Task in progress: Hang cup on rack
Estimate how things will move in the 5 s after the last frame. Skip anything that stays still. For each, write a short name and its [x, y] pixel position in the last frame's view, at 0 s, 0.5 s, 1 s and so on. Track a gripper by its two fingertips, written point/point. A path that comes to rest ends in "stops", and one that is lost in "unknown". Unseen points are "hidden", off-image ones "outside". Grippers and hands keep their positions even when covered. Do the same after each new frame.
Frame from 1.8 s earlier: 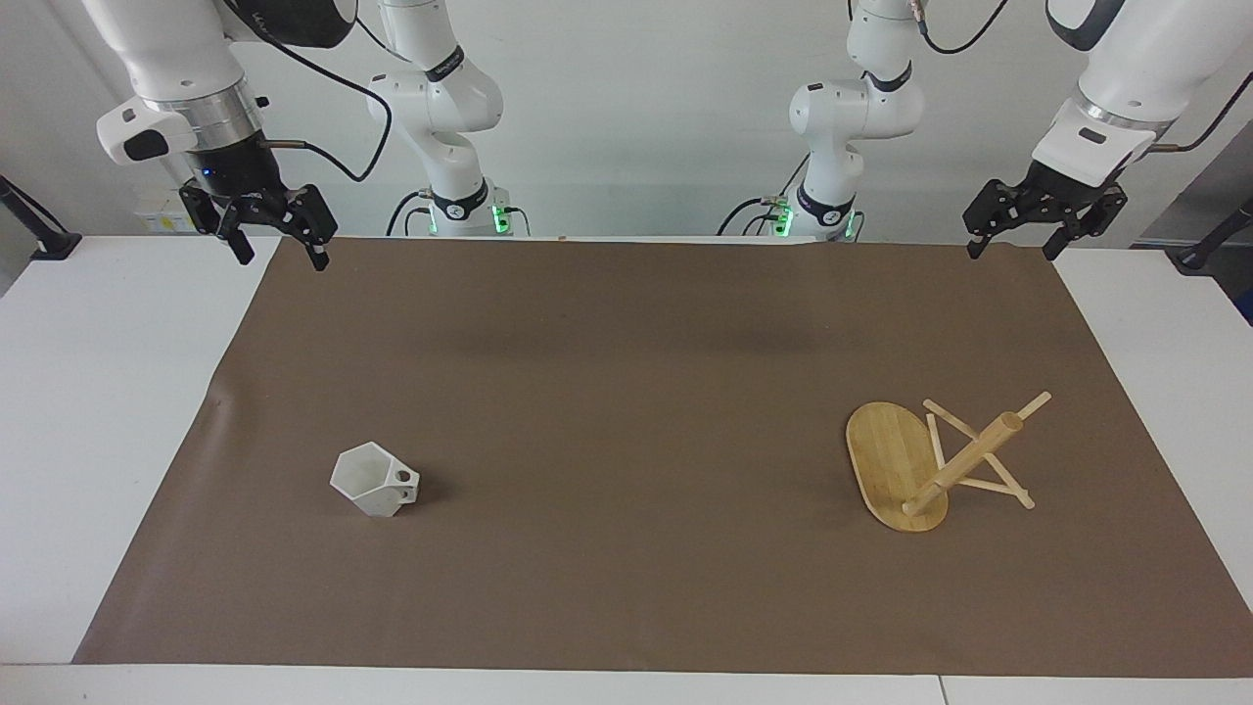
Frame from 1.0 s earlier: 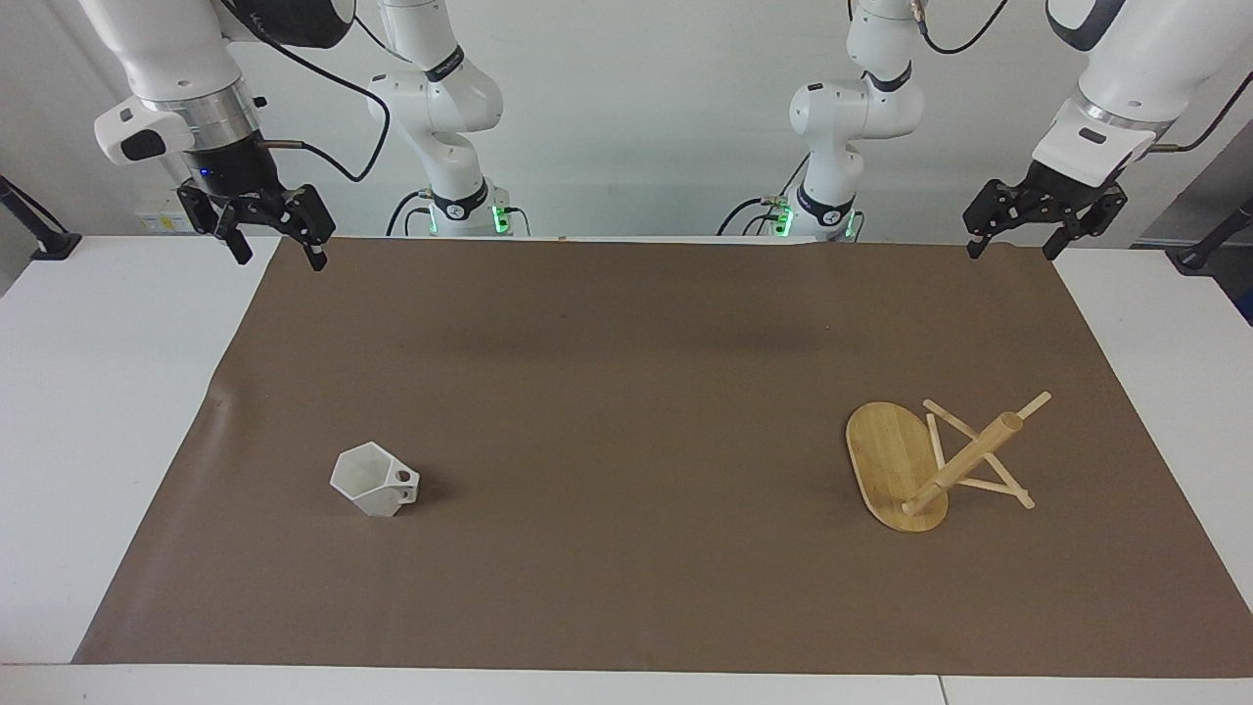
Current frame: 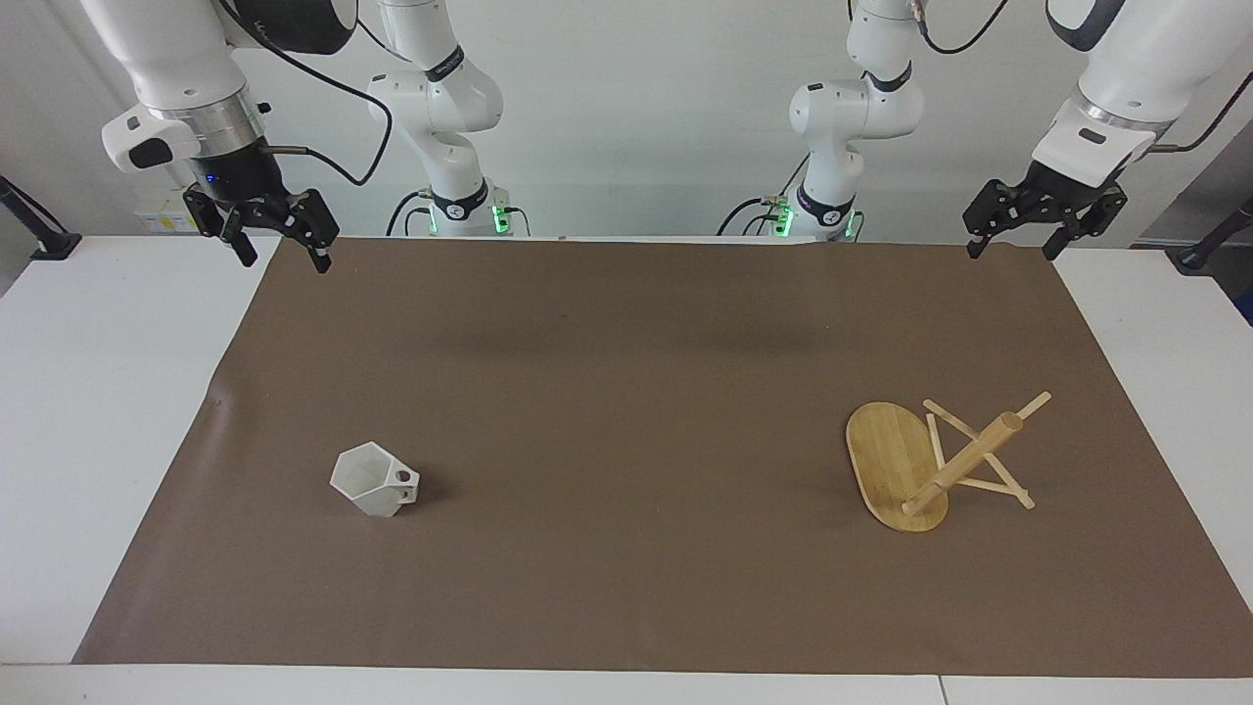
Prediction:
robot's right gripper: [253, 262]/[322, 268] [256, 262]/[324, 268] [254, 265]/[323, 270] [260, 300]/[329, 304] [276, 362]/[342, 366] [289, 416]/[352, 420] [296, 455]/[358, 459] [303, 473]/[365, 477] [309, 485]/[370, 489] [317, 491]/[360, 493] [337, 494]/[341, 494]

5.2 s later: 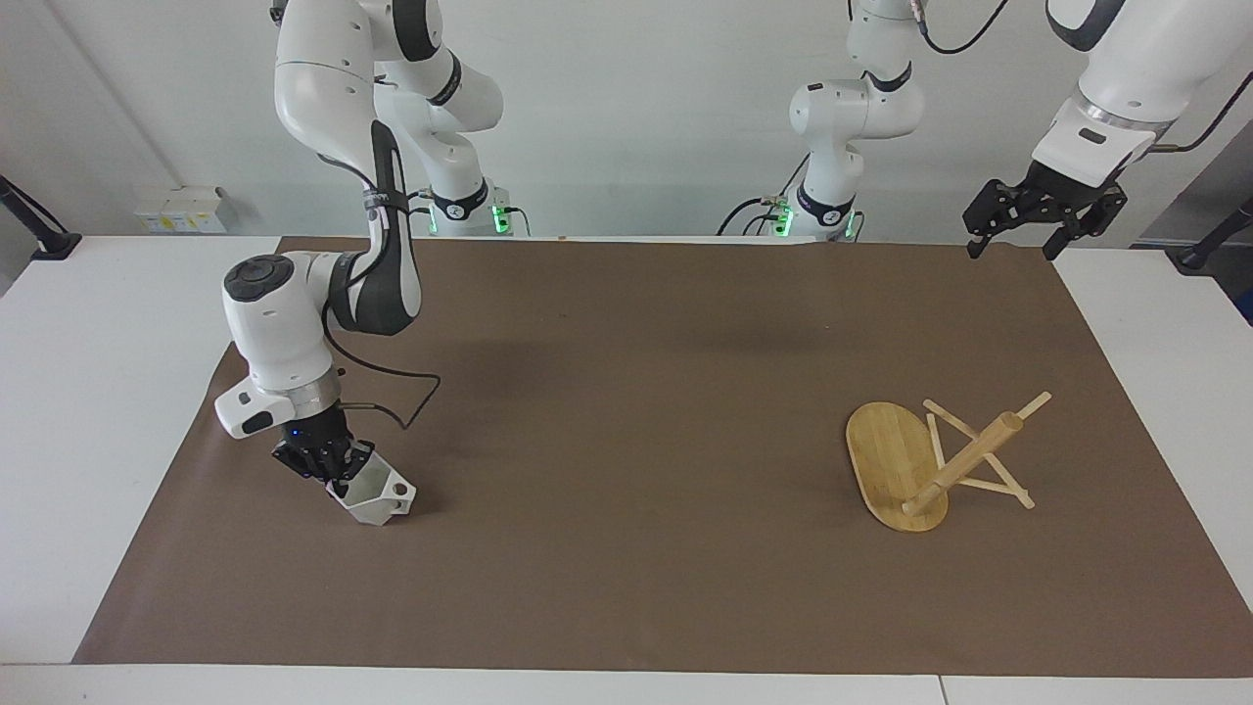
white faceted cup: [370, 488] [372, 486] [376, 412] [413, 371] [478, 361] [570, 343] [638, 310] [694, 295] [734, 281] [761, 271] [788, 261]
robot's left gripper: [977, 251]/[1048, 251] [977, 251]/[1048, 251] [977, 251]/[1048, 251] [977, 251]/[1048, 251] [975, 249]/[1046, 249] [946, 257]/[997, 245] [919, 275]/[930, 246] [919, 320]/[886, 267] [896, 345]/[854, 283] [870, 327]/[834, 267] [871, 313]/[837, 254]
robot's right gripper: [338, 494]/[341, 494] [342, 477]/[346, 478] [333, 417]/[337, 417] [380, 381]/[384, 381] [441, 375]/[444, 375] [533, 362]/[537, 361] [605, 332]/[609, 330] [660, 317]/[664, 315] [706, 299]/[709, 297] [746, 290]/[750, 288] [758, 280]/[762, 277]

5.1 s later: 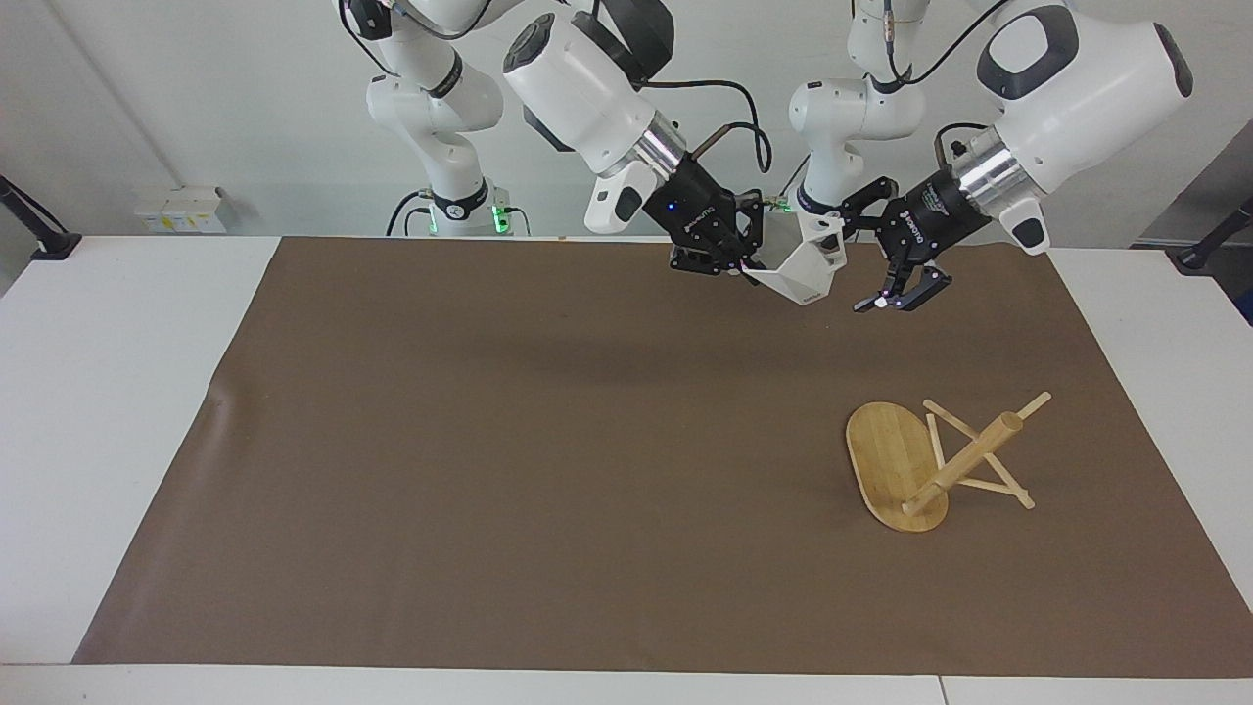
white faceted cup: [793, 259] [795, 257] [795, 257] [795, 257] [795, 257] [795, 257] [793, 258] [795, 257] [795, 257] [807, 260] [821, 264]
robot's left gripper: [862, 308]/[831, 249] [846, 292]/[825, 233] [841, 295]/[820, 237] [840, 298]/[816, 241] [837, 304]/[810, 249] [825, 296]/[799, 241] [819, 302]/[791, 248] [817, 301]/[791, 253] [815, 299]/[793, 260] [831, 302]/[807, 262] [848, 306]/[821, 267]
robot's right gripper: [759, 279]/[763, 276] [760, 278]/[764, 275] [760, 277]/[764, 275] [760, 277]/[764, 275] [760, 277]/[764, 275] [760, 277]/[764, 275] [759, 279]/[763, 277] [760, 278]/[763, 276] [760, 278]/[764, 276] [755, 281]/[771, 272] [727, 288]/[787, 251]

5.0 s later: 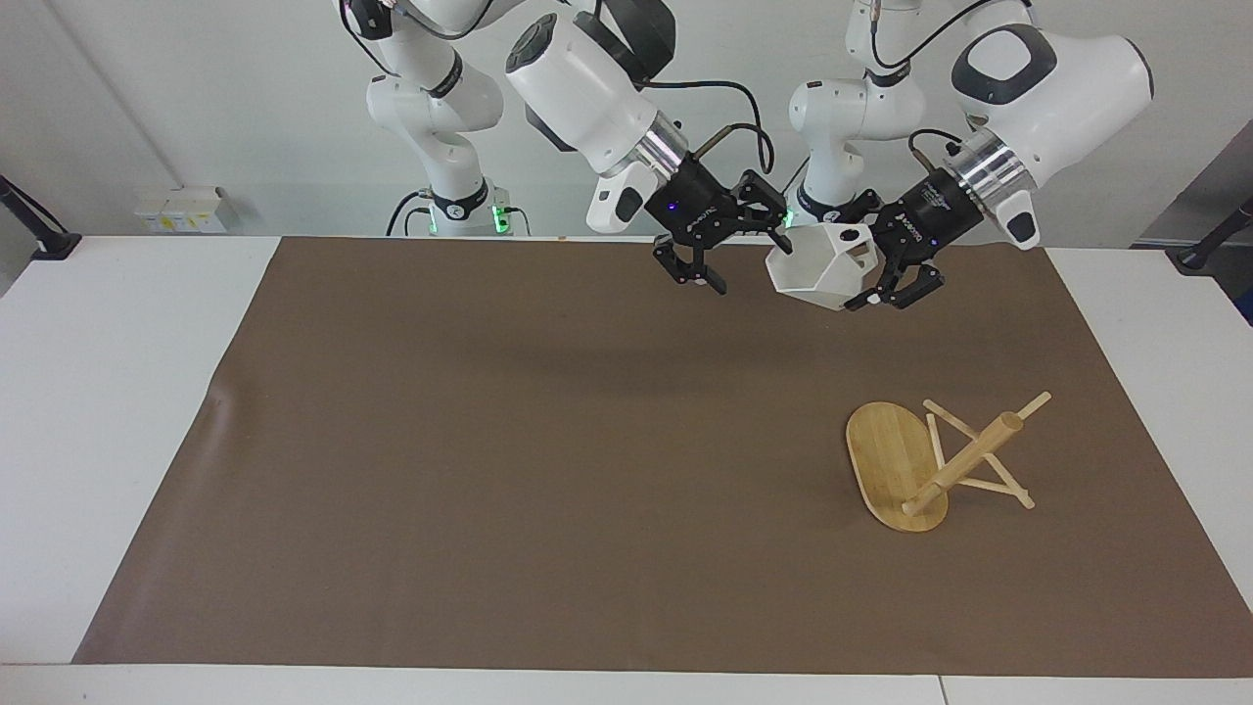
white faceted cup: [822, 264] [827, 293] [833, 328] [841, 339] [856, 352] [868, 362] [870, 377] [871, 404] [884, 414] [896, 424] [913, 436]
robot's left gripper: [849, 307]/[821, 267] [865, 321]/[833, 283] [878, 337]/[843, 303] [885, 342]/[848, 309] [903, 352]/[862, 325] [910, 360]/[867, 338] [913, 380]/[870, 359] [904, 393]/[862, 374] [920, 403]/[877, 384] [928, 416]/[884, 399] [936, 421]/[893, 405]
robot's right gripper: [727, 288]/[787, 251] [724, 291]/[785, 254] [689, 319]/[750, 287] [634, 354]/[697, 329] [539, 382]/[604, 366] [418, 393]/[487, 388] [335, 381]/[407, 386] [282, 368]/[352, 379] [272, 329]/[343, 342] [254, 292]/[324, 308] [230, 279]/[292, 297]

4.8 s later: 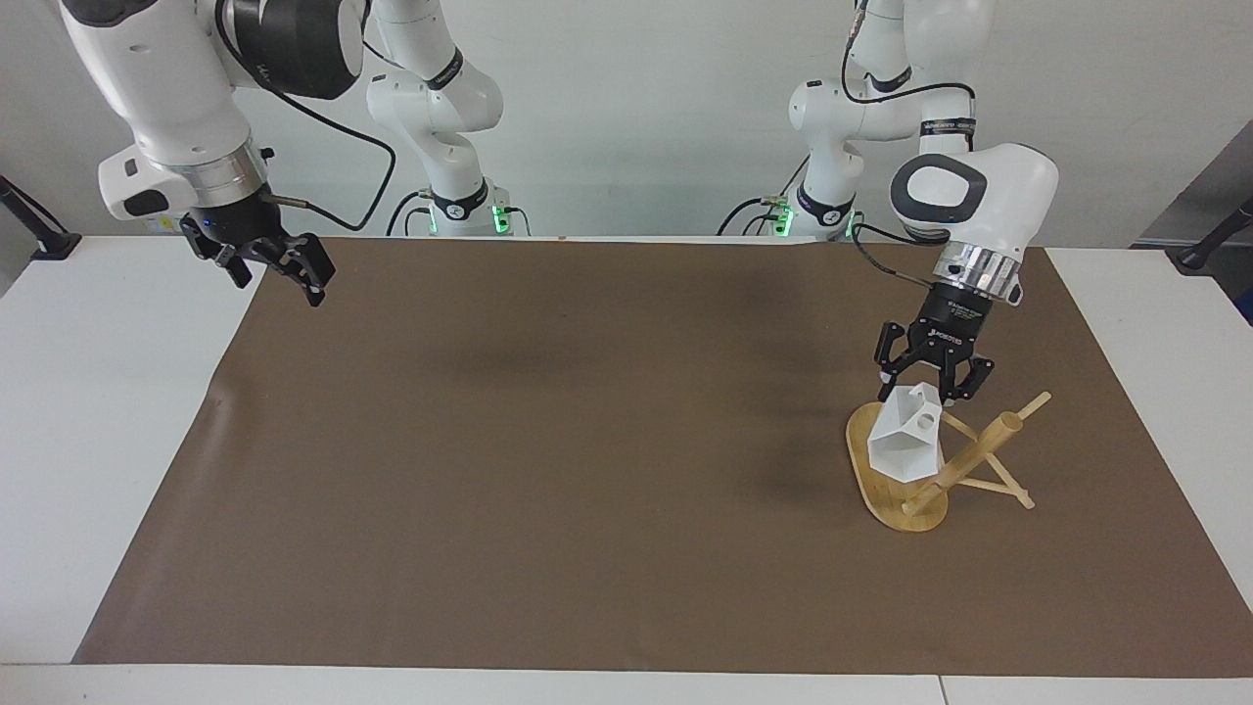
white faceted cup: [906, 433] [924, 441] [932, 443] [932, 443] [934, 453] stops
robot's left gripper: [935, 420]/[892, 403] [945, 423]/[902, 408] [948, 425]/[906, 411] [949, 425]/[906, 411] [961, 423]/[902, 401] [980, 389]/[922, 356] [954, 348]/[914, 304] [943, 328]/[945, 290] [943, 323]/[980, 299] [947, 299]/[1008, 291] [962, 269]/[1031, 267]

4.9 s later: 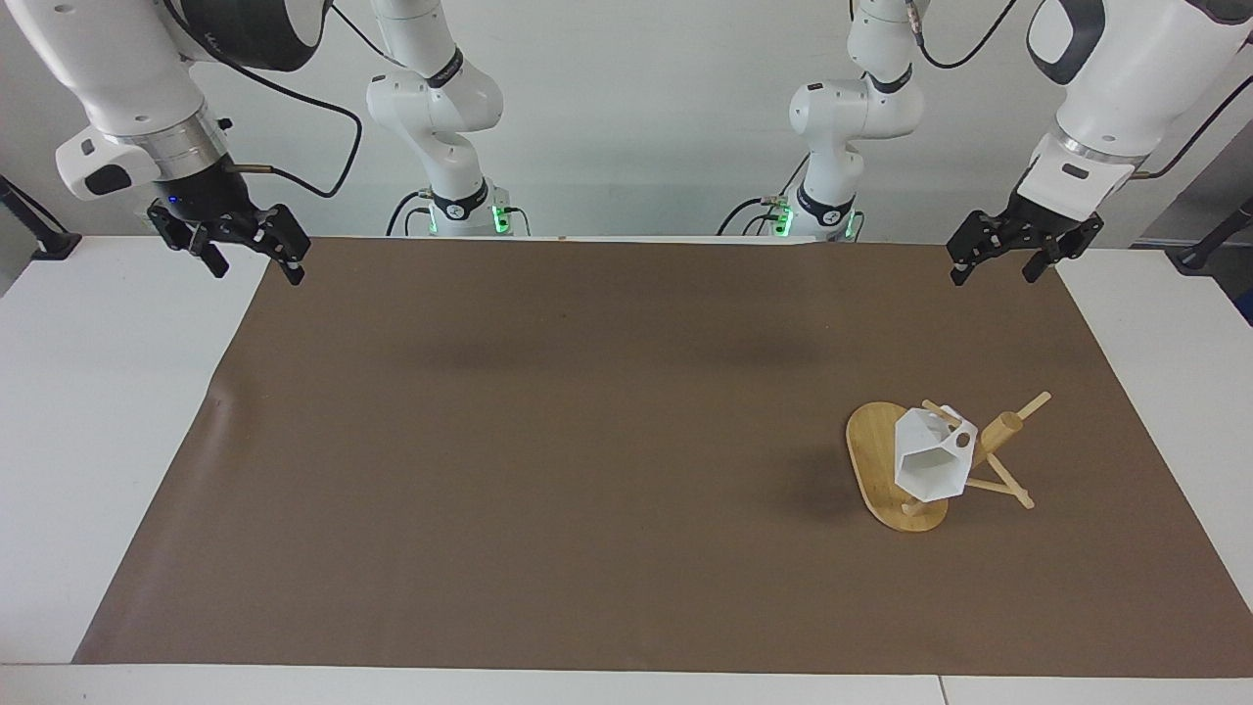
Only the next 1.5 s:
robot's left gripper: [963, 274]/[1031, 271] [961, 241]/[1031, 239] stops

